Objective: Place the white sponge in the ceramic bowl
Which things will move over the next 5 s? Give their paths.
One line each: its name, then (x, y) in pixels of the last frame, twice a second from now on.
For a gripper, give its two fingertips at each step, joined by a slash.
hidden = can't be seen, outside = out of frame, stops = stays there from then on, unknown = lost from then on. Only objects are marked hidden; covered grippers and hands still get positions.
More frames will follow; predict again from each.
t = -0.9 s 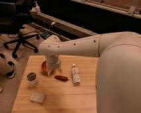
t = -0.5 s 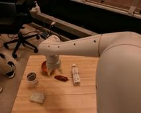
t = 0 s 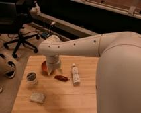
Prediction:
robot's right gripper: (50, 74)/(63, 73) (50, 74)/(63, 73) (50, 74)/(63, 73) (50, 74)/(63, 73) (50, 74)/(63, 73) (43, 74)/(57, 69) (24, 84)/(36, 74) (25, 93)/(36, 82) (29, 97)/(38, 85) (30, 99)/(38, 86) (30, 101)/(37, 88)

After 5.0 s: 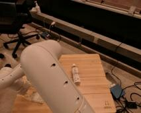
white sponge: (38, 98) (38, 98) (38, 98) (39, 97) (37, 94) (32, 84) (32, 68) (37, 55) (42, 52) (45, 58) (48, 63)
robot's right gripper: (30, 101)/(37, 88) (30, 103)/(36, 90) (29, 103)/(37, 90) (32, 101)/(39, 90) (34, 95)/(36, 93) (23, 83)/(24, 82) (24, 65)/(25, 64) (31, 49)/(33, 48) (38, 48)/(39, 47) (42, 55)/(43, 54) (44, 59)/(47, 58)

